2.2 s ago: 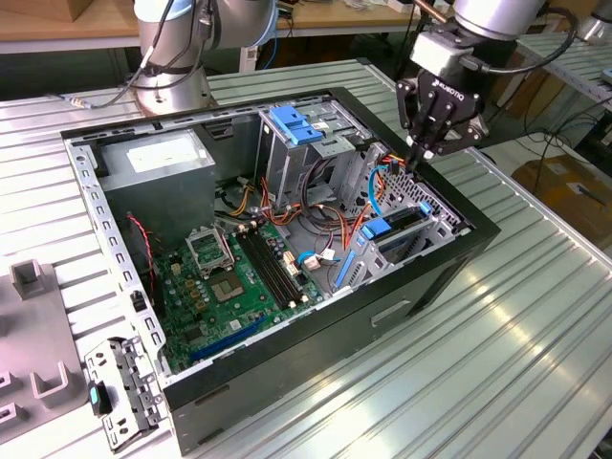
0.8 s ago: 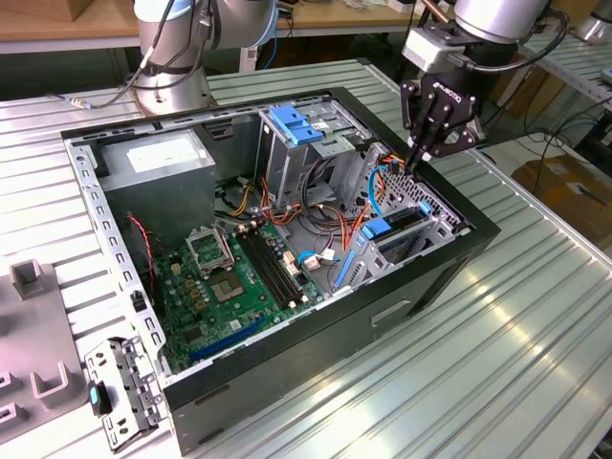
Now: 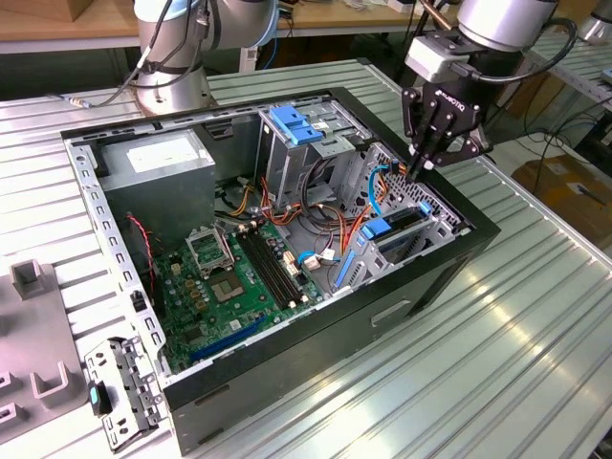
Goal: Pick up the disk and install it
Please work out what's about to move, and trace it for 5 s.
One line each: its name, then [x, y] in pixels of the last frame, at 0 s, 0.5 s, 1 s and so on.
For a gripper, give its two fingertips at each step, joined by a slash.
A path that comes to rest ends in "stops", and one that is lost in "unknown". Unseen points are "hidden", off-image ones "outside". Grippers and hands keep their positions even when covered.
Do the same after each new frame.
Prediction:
black SATA power connector with coloured wires: [408, 175] [407, 180] [406, 183] [406, 183] [406, 184] [405, 185] [404, 188] [403, 193] [403, 197] stops
gripper: [415, 171]/[419, 175] [412, 175]/[416, 178] [413, 178]/[417, 182] [413, 178]/[417, 182] [413, 178]/[417, 182] [412, 179]/[416, 182] [409, 183]/[413, 187] [409, 187]/[413, 191] [409, 189]/[412, 192] [411, 194]/[414, 197] [411, 197]/[414, 200]

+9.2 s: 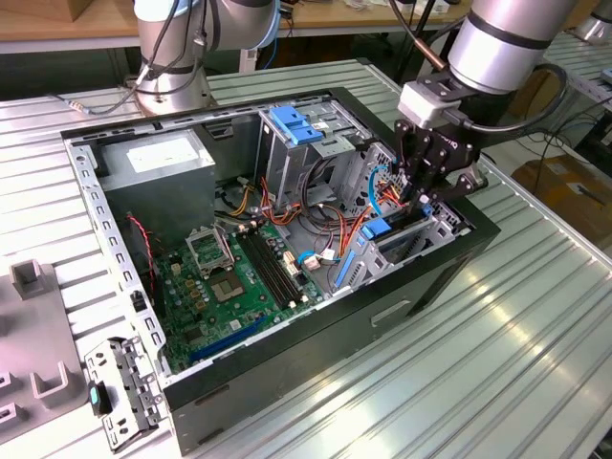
gripper: [409, 197]/[416, 205] [410, 195]/[418, 202] [414, 198]/[414, 199] [414, 198]/[414, 199] [414, 198]/[414, 199] [413, 199]/[413, 199] [409, 200]/[410, 200] [403, 203]/[403, 203] [403, 202]/[404, 203] [407, 196]/[407, 197] [411, 189]/[411, 189]

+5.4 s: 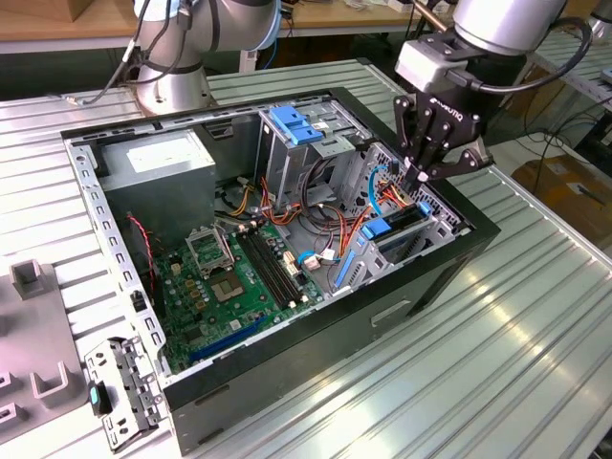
gripper: [412, 185]/[412, 186] [411, 178]/[412, 178] [404, 169]/[404, 170] [398, 164]/[398, 164] [393, 160]/[393, 160] [393, 160]/[393, 160] [394, 160]/[394, 160] [397, 161]/[398, 161] [395, 157]/[395, 157] [397, 159]/[398, 160] [394, 159]/[399, 161]

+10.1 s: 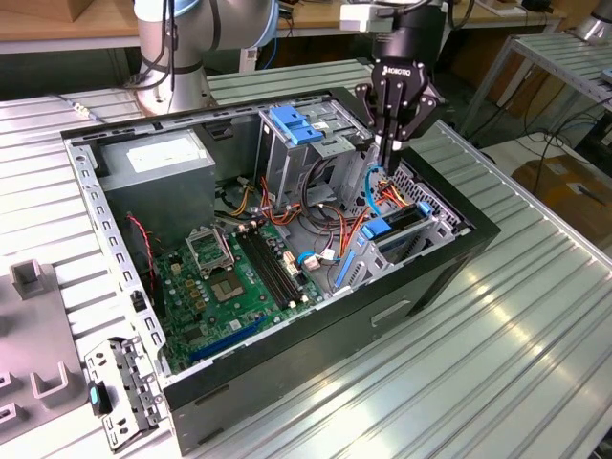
gripper: [387, 165]/[391, 166] [383, 167]/[386, 169] [380, 168]/[383, 170] [382, 172]/[385, 174] [388, 178]/[391, 180] [395, 184]/[399, 186] [391, 182]/[394, 184] [381, 176]/[384, 178] [373, 169]/[376, 172] [378, 175]/[381, 178] [384, 183]/[387, 186]

